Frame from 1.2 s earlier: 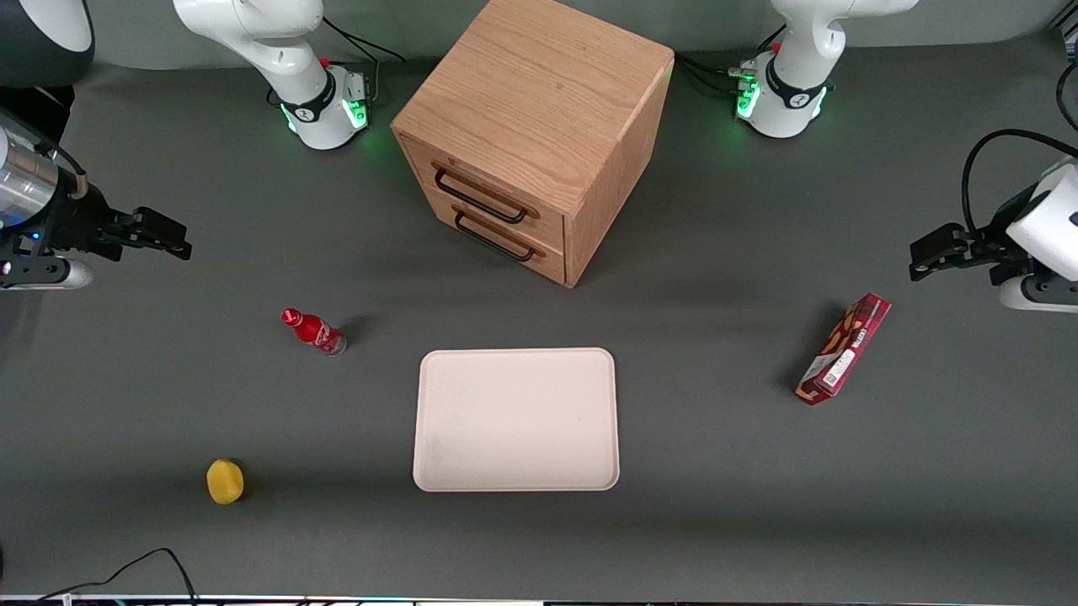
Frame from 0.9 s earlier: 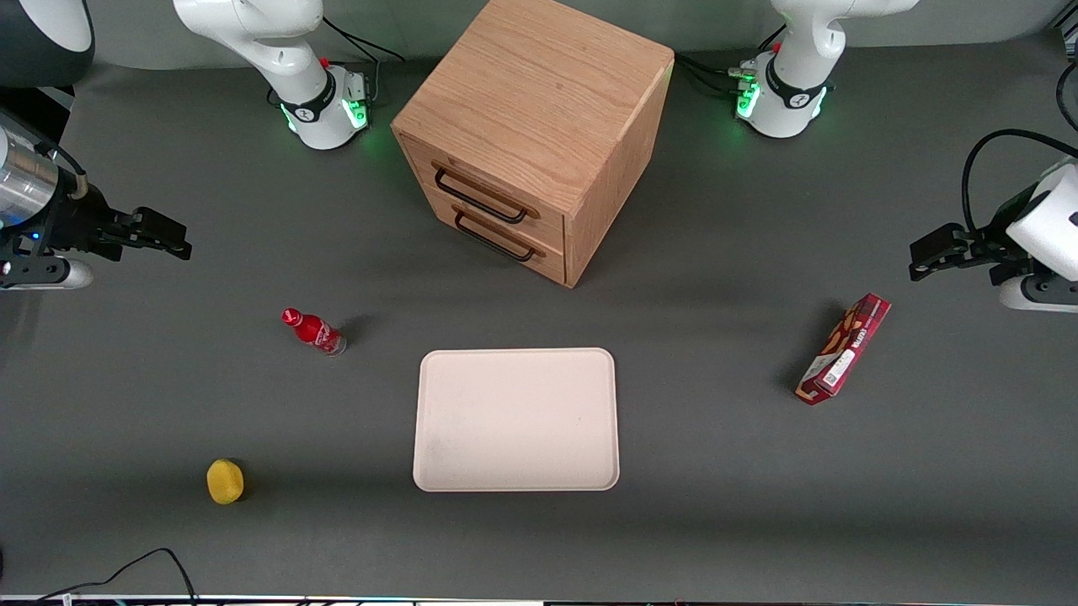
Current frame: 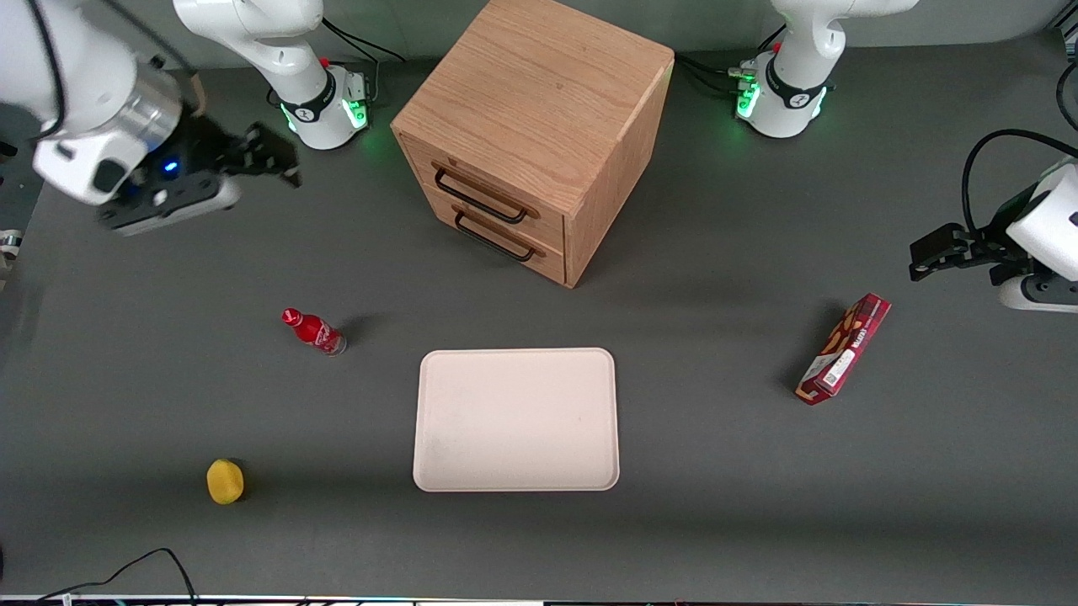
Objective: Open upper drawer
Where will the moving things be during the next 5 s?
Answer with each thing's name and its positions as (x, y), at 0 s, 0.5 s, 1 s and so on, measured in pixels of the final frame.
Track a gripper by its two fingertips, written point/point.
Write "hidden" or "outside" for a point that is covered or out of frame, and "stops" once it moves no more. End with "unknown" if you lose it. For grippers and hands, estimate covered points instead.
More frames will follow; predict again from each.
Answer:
wooden upper drawer with black handle: (522, 135) (522, 135) (522, 135) (522, 135) (522, 135) (522, 135) (520, 138) (507, 157) (488, 186) (469, 214) (457, 233)
gripper: (234, 202)/(297, 181) (329, 210)/(356, 150) (403, 226)/(420, 168) (433, 237)/(453, 187) (448, 239)/(471, 193) (455, 239)/(478, 194) (455, 246)/(479, 201) (442, 282)/(467, 238) (416, 316)/(443, 272) (407, 336)/(435, 291) (390, 358)/(416, 313)

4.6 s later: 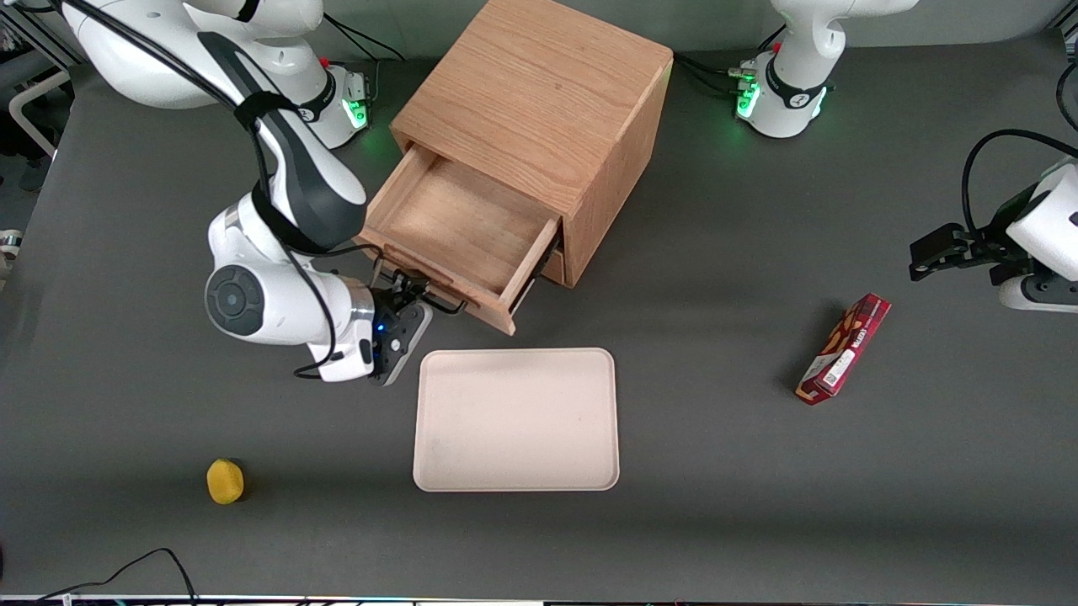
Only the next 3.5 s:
wooden upper drawer with black handle: (465, 221) (455, 236) (444, 251) stops
gripper: (403, 341)/(430, 296) (387, 362)/(414, 317) (376, 378)/(402, 332) (362, 385)/(388, 339) (348, 382)/(375, 333) (278, 335)/(327, 285) (162, 264)/(232, 240) (155, 272)/(217, 266)

